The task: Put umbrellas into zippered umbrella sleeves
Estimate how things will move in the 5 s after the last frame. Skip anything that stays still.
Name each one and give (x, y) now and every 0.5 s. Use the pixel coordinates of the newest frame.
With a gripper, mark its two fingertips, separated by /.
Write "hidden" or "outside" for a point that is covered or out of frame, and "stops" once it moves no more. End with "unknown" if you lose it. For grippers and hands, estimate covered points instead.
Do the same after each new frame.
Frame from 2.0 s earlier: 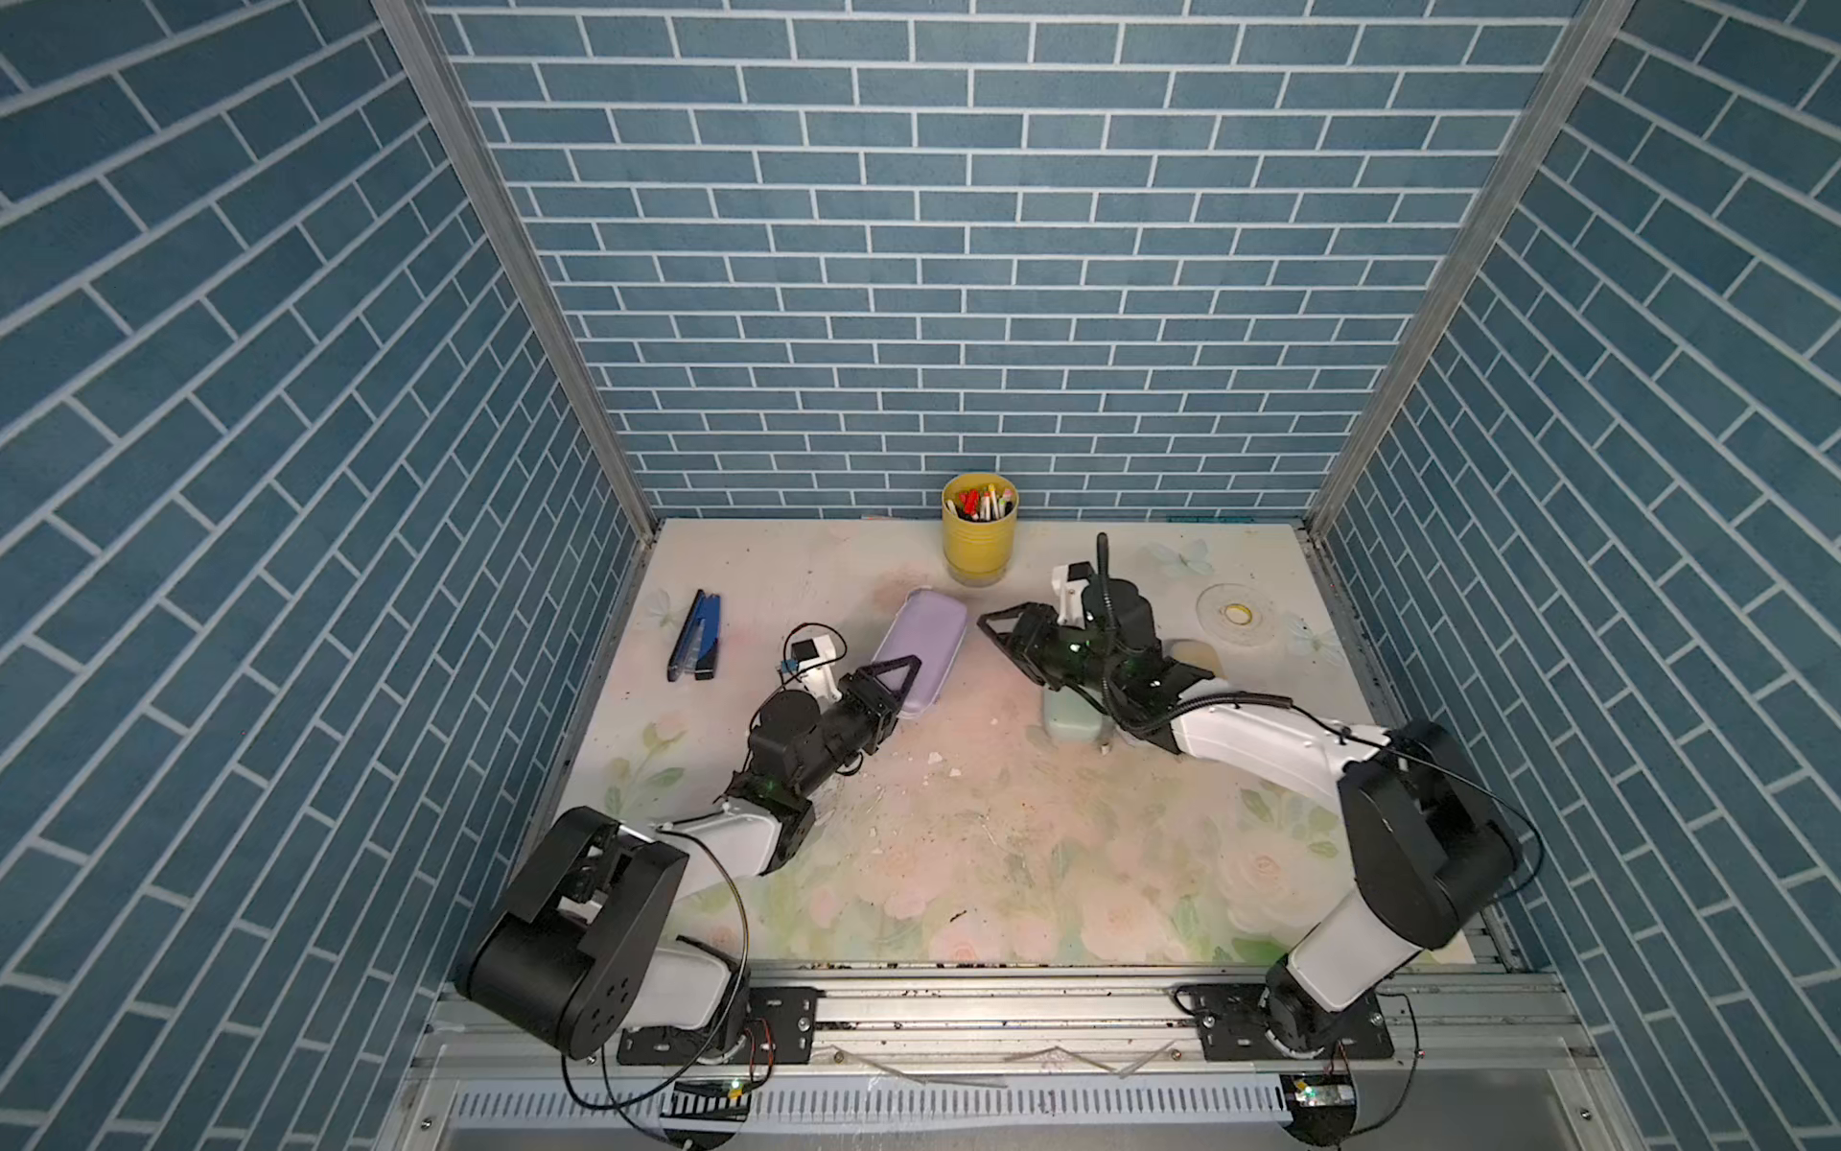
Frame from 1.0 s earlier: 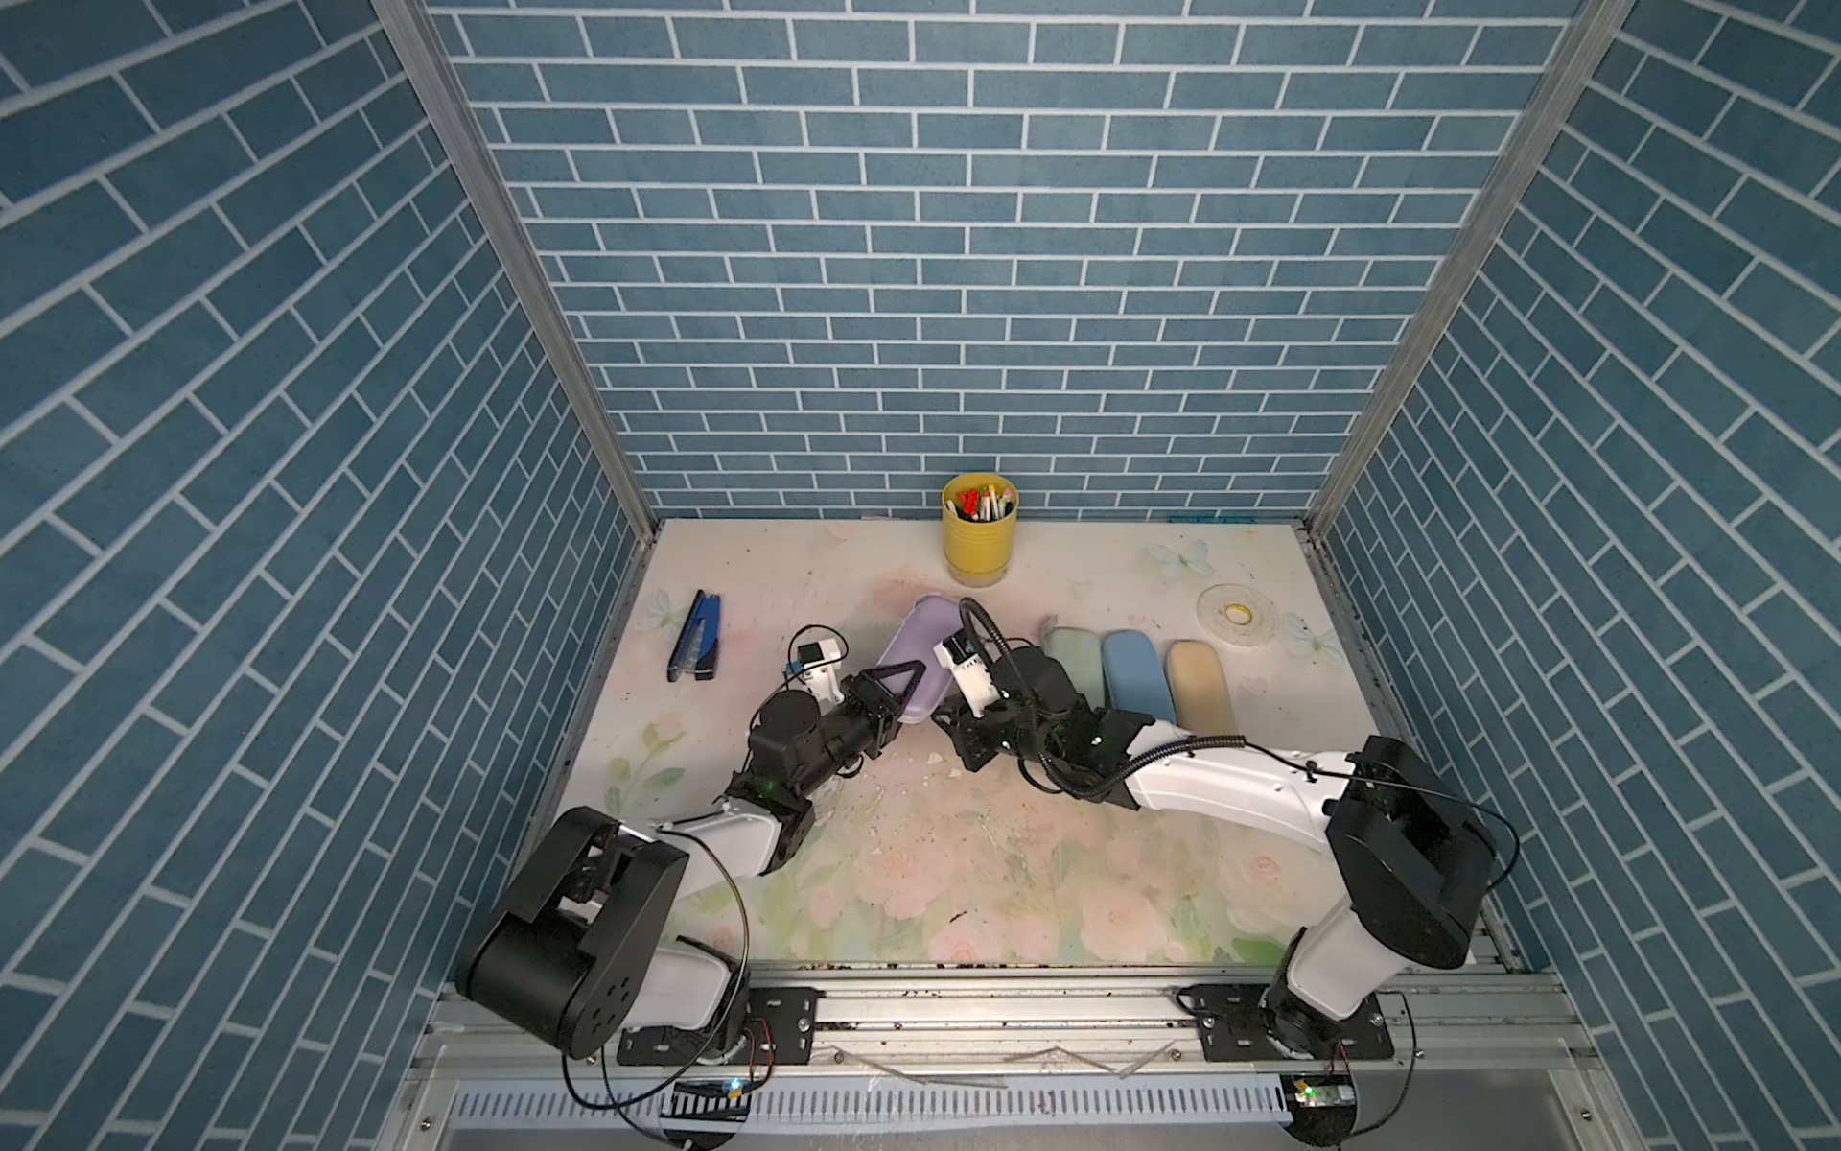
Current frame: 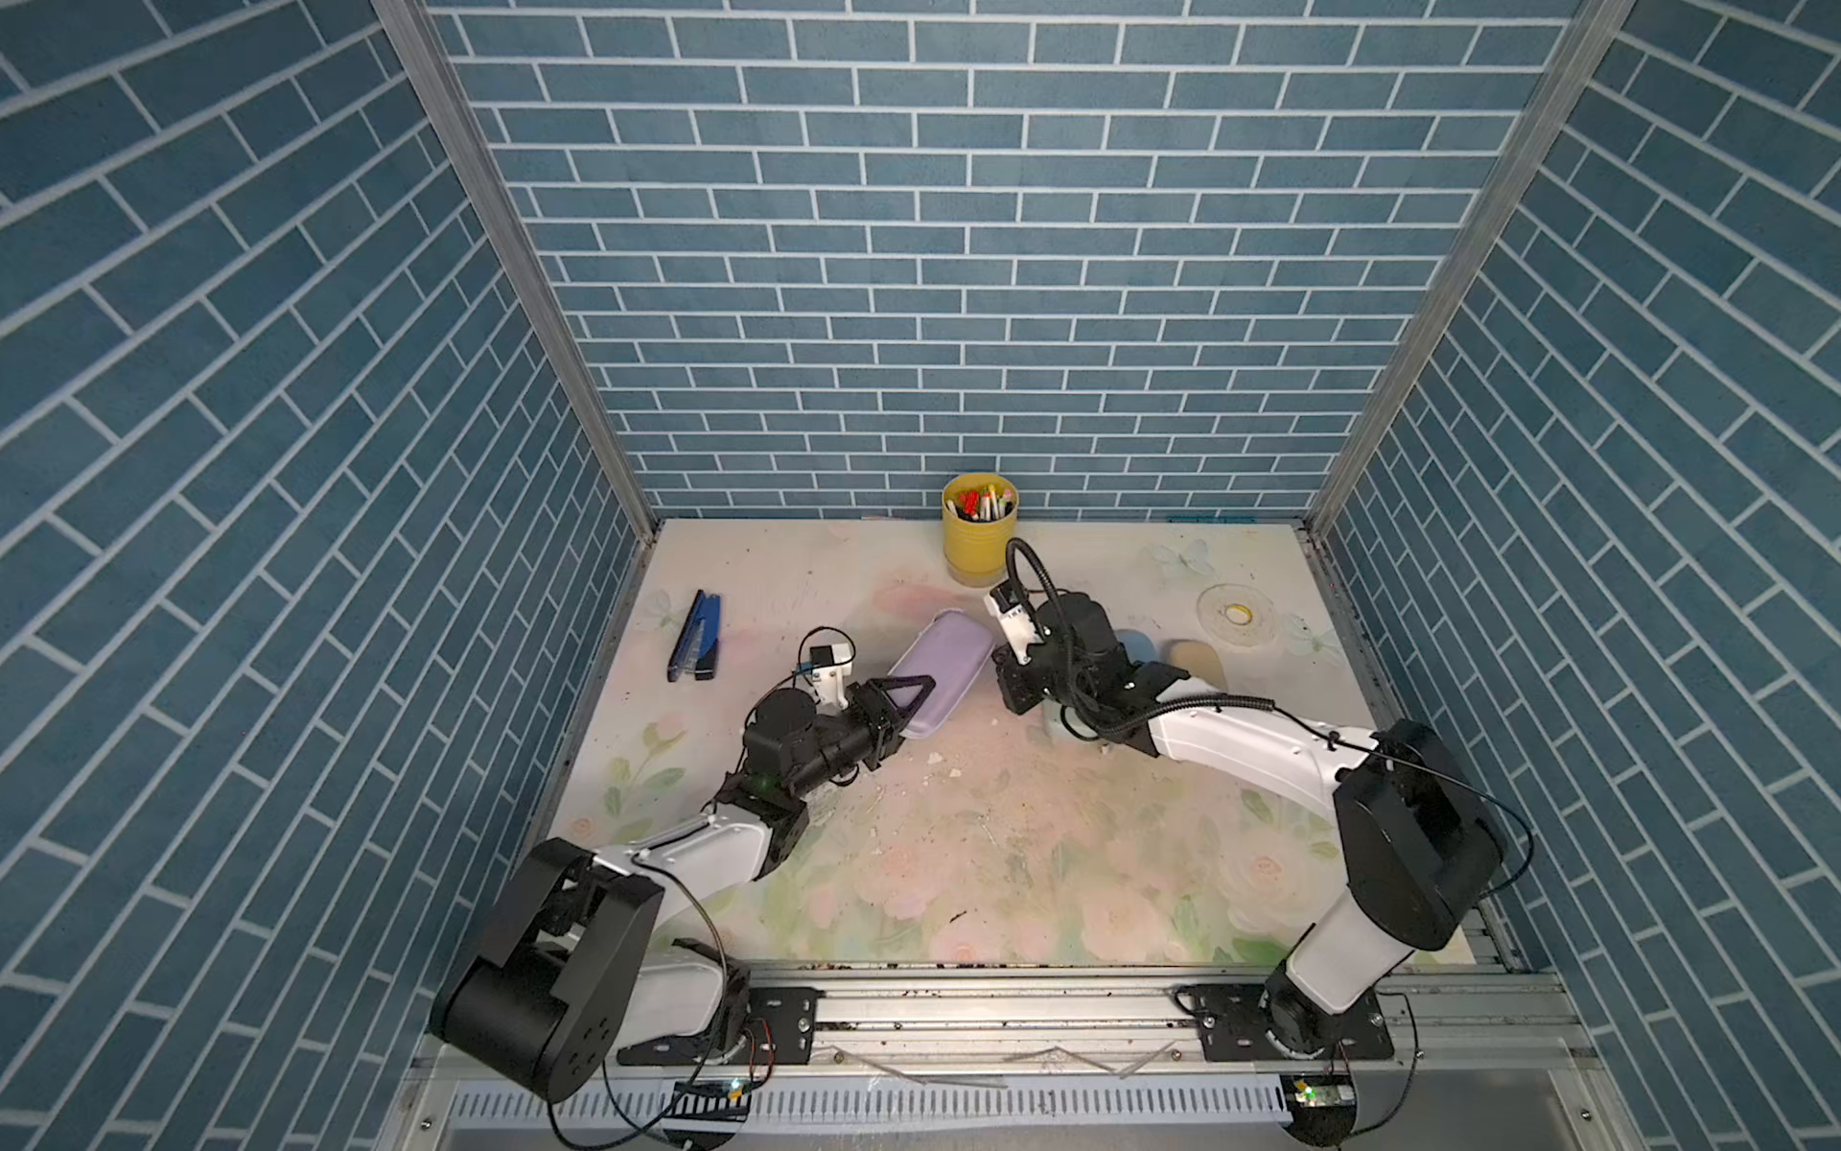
purple zippered umbrella sleeve: (935, 670) (923, 676) (949, 682) (947, 666) (934, 643) (907, 651) (895, 654) (885, 655) (884, 658) (896, 661) (912, 664)
robot's left gripper: (929, 697)/(933, 683) (913, 699)/(917, 686) (934, 704)/(937, 693) (944, 693)/(948, 677) (869, 693)/(885, 660) (901, 692)/(916, 658) (889, 664)/(891, 651) (875, 662)/(876, 650) (881, 669)/(883, 657) (884, 667)/(886, 654) (903, 660)/(906, 647)
robot's right gripper: (996, 652)/(997, 652) (1019, 635)/(1054, 624) (987, 627)/(1005, 637) (974, 640)/(981, 649) (985, 619)/(989, 629) (939, 639)/(942, 651) (942, 646)/(949, 672) (957, 680)/(979, 677) (933, 706)/(950, 698) (940, 702)/(940, 702) (979, 674)/(980, 673)

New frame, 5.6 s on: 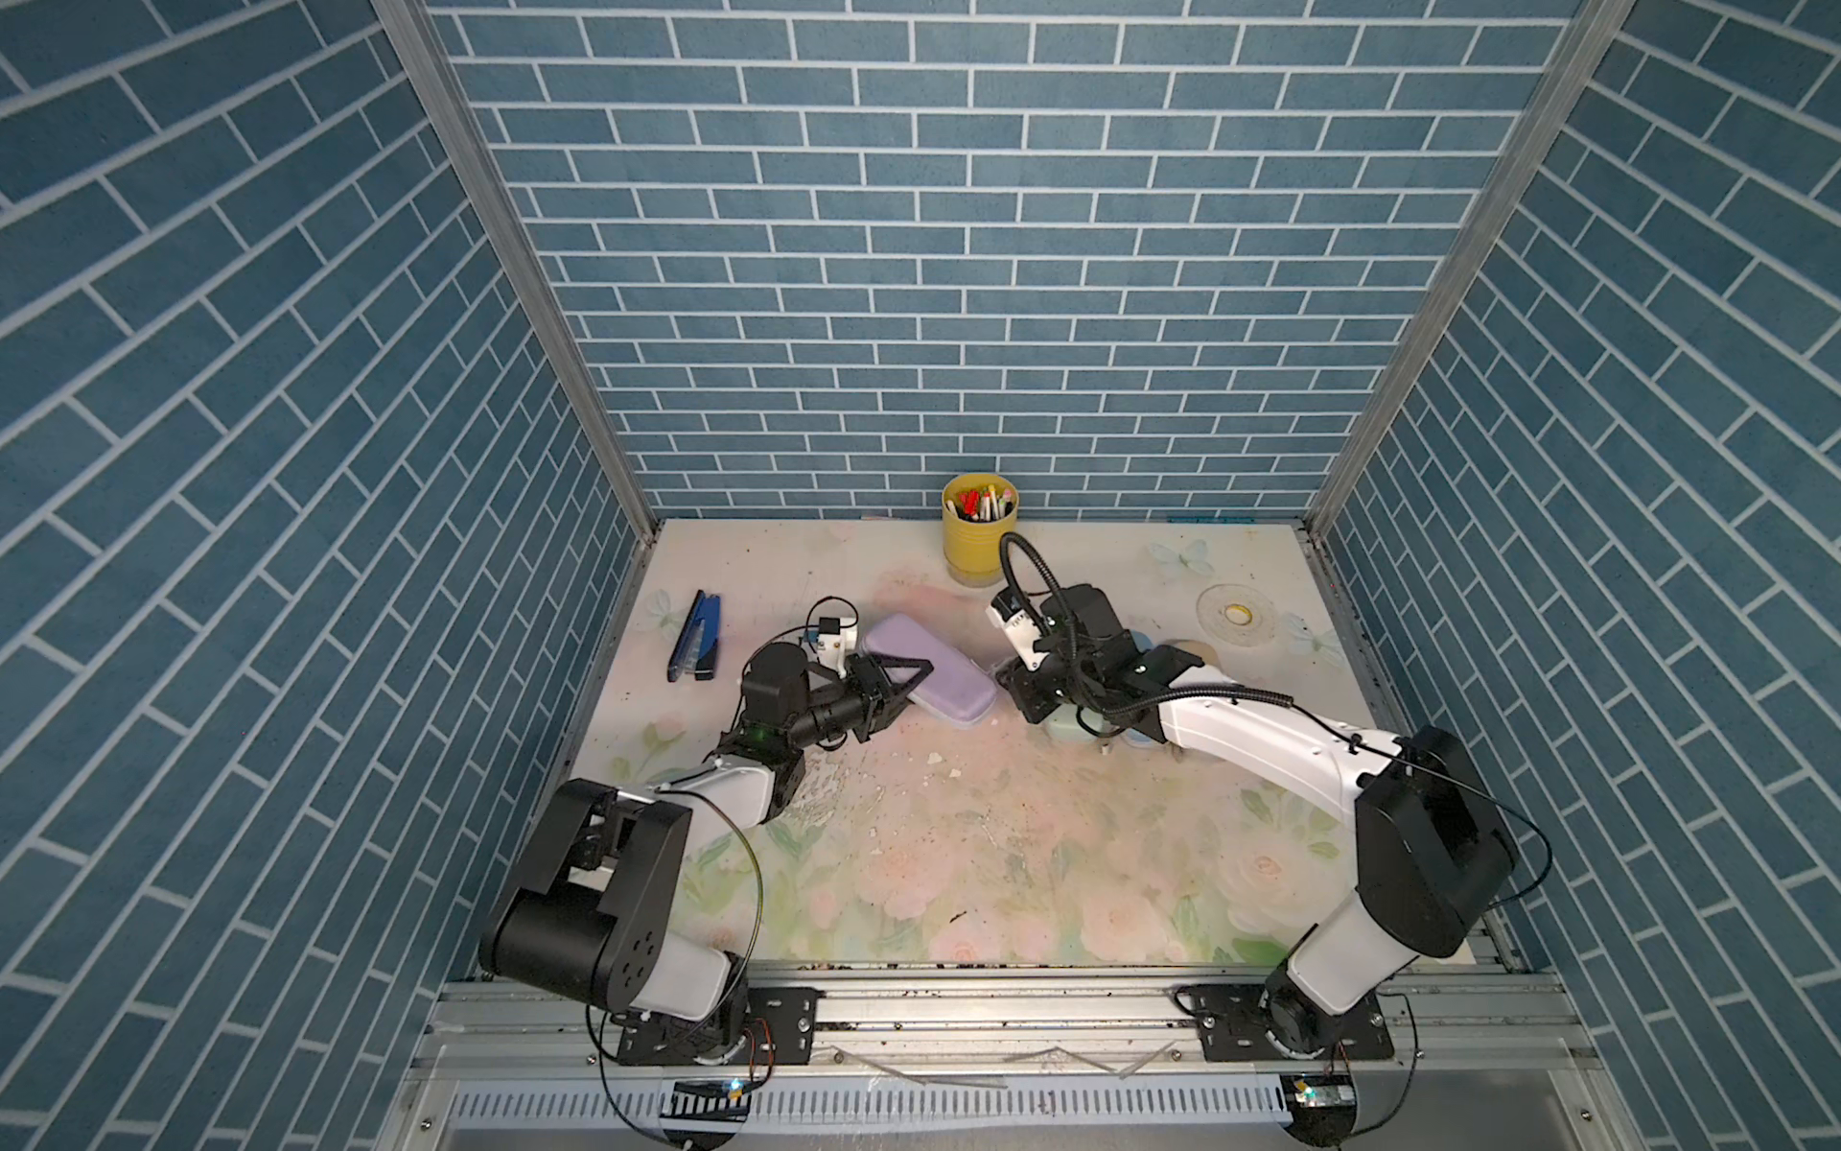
purple zippered umbrella sleeve: (932, 668) (949, 687) (967, 707) (981, 722) stops
robot's left gripper: (928, 679)/(932, 667) (997, 719)/(1011, 716) (930, 694)/(979, 700) (798, 672)/(864, 682) (701, 674)/(775, 666) (719, 697)/(788, 697) (699, 678)/(770, 670) stops
robot's right gripper: (1001, 676)/(1013, 667) (1062, 648)/(1079, 641) (1084, 654)/(1103, 648) (1261, 636)/(1305, 641) (1271, 695)/(1312, 705) (1254, 684)/(1297, 694) (1241, 680)/(1312, 696) stops

